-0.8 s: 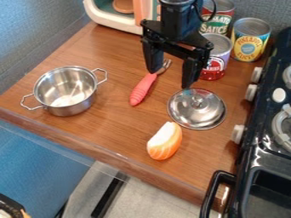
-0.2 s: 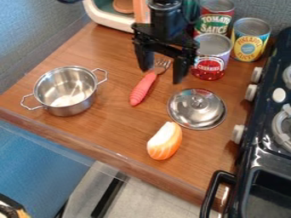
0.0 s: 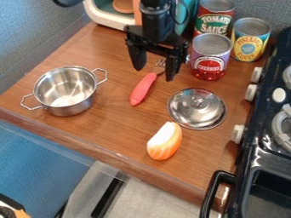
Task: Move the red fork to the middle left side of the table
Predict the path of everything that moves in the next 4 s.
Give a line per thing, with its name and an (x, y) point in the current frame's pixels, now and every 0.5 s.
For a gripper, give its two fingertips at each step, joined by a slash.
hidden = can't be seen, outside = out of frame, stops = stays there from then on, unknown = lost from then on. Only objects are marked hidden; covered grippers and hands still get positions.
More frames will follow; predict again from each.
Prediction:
red-handled fork: (149, 82) (149, 82) (146, 82) (130, 56) (114, 29) (83, 26) (72, 47) (73, 52) (77, 54)
black robot gripper: (139, 70)/(169, 81) (133, 83)/(161, 93) (135, 88)/(151, 93) (119, 60)/(135, 65) (103, 32)/(119, 36) (71, 30)/(86, 36) (60, 51)/(73, 56) (60, 54)/(75, 61) (57, 48)/(79, 56)

